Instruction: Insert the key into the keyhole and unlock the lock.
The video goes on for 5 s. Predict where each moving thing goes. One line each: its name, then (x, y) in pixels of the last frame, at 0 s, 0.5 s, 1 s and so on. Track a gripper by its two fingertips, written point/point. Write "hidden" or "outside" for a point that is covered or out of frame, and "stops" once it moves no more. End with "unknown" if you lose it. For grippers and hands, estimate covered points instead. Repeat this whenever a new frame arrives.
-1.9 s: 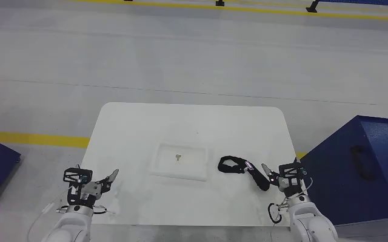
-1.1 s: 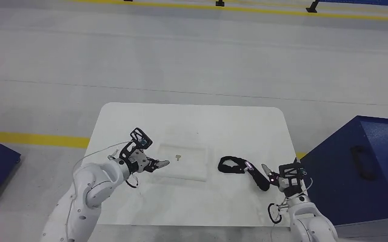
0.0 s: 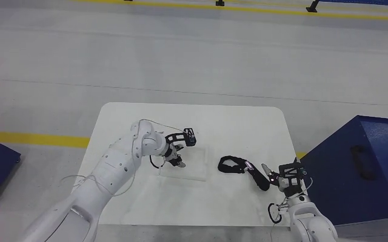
robot's left gripper: (180, 149)/(185, 168) (180, 154)/(183, 164) (181, 156)/(181, 157) (186, 148)/(186, 148) (178, 152)/(178, 152) stops
robot's right gripper: (260, 165)/(296, 159) (260, 165)/(296, 159) (260, 165)/(296, 159) (260, 165)/(296, 159) (260, 165)/(296, 159) (261, 168)/(295, 159) (257, 173)/(283, 158) (245, 177)/(268, 158) (248, 171)/(255, 165) (251, 169)/(253, 168) (252, 166)/(252, 166)

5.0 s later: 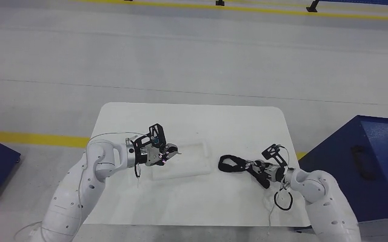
small brass key: (178, 153) (178, 153) (178, 153) (178, 148) (185, 139) (190, 135) (191, 145) (195, 148) (192, 135) (193, 136) (214, 152)
black sleeved chain lock: (245, 169) (246, 168) (251, 160) (263, 156) (251, 165) (241, 172) (246, 171) (252, 172) (252, 177) (250, 172) (250, 171)
robot's left gripper: (179, 151)/(179, 151) (179, 151)/(179, 151) (179, 151)/(179, 151) (179, 151)/(179, 151) (186, 134)/(186, 135) (189, 134)/(189, 134) (191, 150)/(191, 151) (193, 152)/(193, 153) (187, 136)/(187, 137) (188, 136)/(188, 137) (210, 153)/(211, 154)
robot's right gripper: (252, 166)/(252, 166) (254, 163)/(254, 162) (260, 149)/(260, 148) (283, 135)/(283, 135) (252, 150)/(252, 149) (247, 154)/(246, 154) (250, 148)/(250, 148) (251, 150)/(250, 150) (244, 154)/(243, 154) (242, 150)/(242, 151) (242, 150)/(242, 151)

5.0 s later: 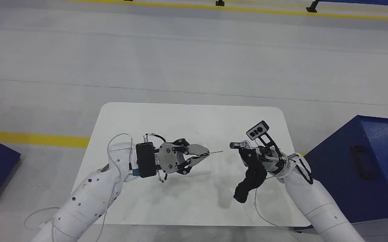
small brass key: (214, 152) (211, 154) (209, 156) (206, 157) (208, 160) (210, 163) (211, 164) (210, 163) (210, 164) (214, 161) (221, 147)
black sleeved chain lock: (250, 171) (249, 174) (248, 178) (247, 181) (246, 181) (245, 182) (244, 182) (242, 181) (242, 181) (243, 179) (248, 173)
robot's left gripper: (210, 153)/(211, 154) (210, 153)/(210, 154) (207, 163)/(207, 164) (206, 162)/(206, 162) (212, 166)/(212, 167) (213, 168)/(213, 169) (213, 167)/(213, 168) (212, 167)/(212, 167) (214, 168)/(214, 168) (219, 163)/(212, 173) (212, 132)/(199, 171)
robot's right gripper: (242, 150)/(242, 151) (232, 162)/(231, 162) (238, 157)/(238, 158) (237, 163)/(236, 163) (233, 166)/(232, 167) (233, 166)/(233, 167) (232, 166)/(231, 167) (230, 166)/(229, 167) (229, 166)/(228, 167) (229, 166)/(229, 166) (238, 154)/(238, 154)

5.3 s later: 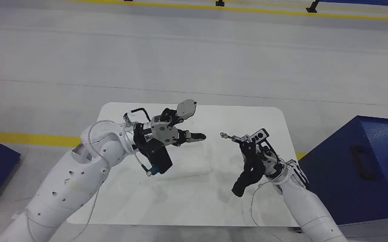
small brass key: (226, 136) (228, 137) (230, 139) (234, 136) (238, 130) (238, 134) (236, 140) stops
black sleeved chain lock: (249, 166) (250, 166) (252, 168) (254, 167) (256, 165) (257, 165) (257, 167) stops
robot's left gripper: (196, 103)/(205, 138) (220, 125)/(220, 126) (231, 132)/(231, 133) (234, 131)/(234, 131) (218, 106)/(228, 138) (191, 81)/(220, 122) (197, 111)/(205, 91) (225, 131)/(226, 108) (233, 141)/(234, 124) (234, 139)/(234, 135) (233, 136)/(234, 136)
robot's right gripper: (243, 145)/(242, 145) (245, 147)/(245, 147) (247, 147)/(246, 148) (249, 148)/(248, 149) (253, 142)/(252, 143) (257, 144)/(256, 144) (255, 149)/(254, 149) (250, 152)/(250, 152) stops

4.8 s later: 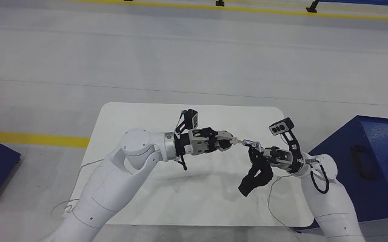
small brass key: (236, 141) (235, 143) (236, 146) (236, 149) (237, 150) (235, 149) (234, 148) (234, 148) (233, 149) (235, 144) (238, 132)
black sleeved chain lock: (257, 168) (257, 169) (259, 172) (262, 176) (264, 176) (263, 178) (263, 177) (263, 178) (263, 180) (266, 177) (260, 166)
robot's left gripper: (233, 136)/(234, 136) (233, 139)/(234, 139) (235, 143)/(235, 142) (236, 146)/(237, 146) (239, 153)/(240, 153) (237, 150)/(237, 150) (231, 145)/(234, 143) (232, 145)/(233, 145) (235, 149)/(235, 149) (234, 148)/(235, 148) (208, 124)/(213, 117)
robot's right gripper: (251, 151)/(250, 151) (250, 149)/(249, 149) (251, 154)/(250, 154) (252, 154)/(251, 155) (252, 156)/(252, 157) (251, 158)/(251, 159) (251, 158)/(251, 158) (251, 158)/(250, 159) (252, 160)/(251, 161) (255, 158)/(254, 159) (251, 140)/(250, 140)

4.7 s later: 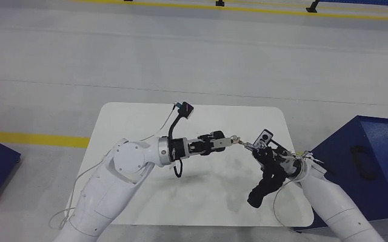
small brass key: (237, 140) (239, 126) (239, 121) (236, 123) (234, 124) (234, 121) (233, 121) (234, 124) (236, 125) (235, 131) (233, 137)
black sleeved chain lock: (267, 174) (255, 161) (249, 155) (248, 154) (246, 154) (243, 153) (240, 154) (240, 156) (242, 158) (246, 165) (250, 171)
robot's left gripper: (226, 139)/(232, 141) (207, 124)/(213, 117) (208, 124)/(214, 118) (220, 140)/(247, 146) (233, 146)/(254, 151) (243, 142)/(244, 142) (246, 138)/(247, 138) (246, 138)/(246, 138) (236, 128)/(237, 128) (219, 123)/(234, 121) (211, 117)/(226, 111)
robot's right gripper: (258, 154)/(257, 155) (249, 137)/(249, 138) (249, 137)/(248, 138) (245, 141)/(245, 141) (243, 139)/(242, 139) (242, 138)/(241, 138) (239, 136)/(239, 136) (238, 136)/(238, 136) (241, 137)/(241, 137) (242, 141)/(242, 141) (244, 148)/(243, 148)

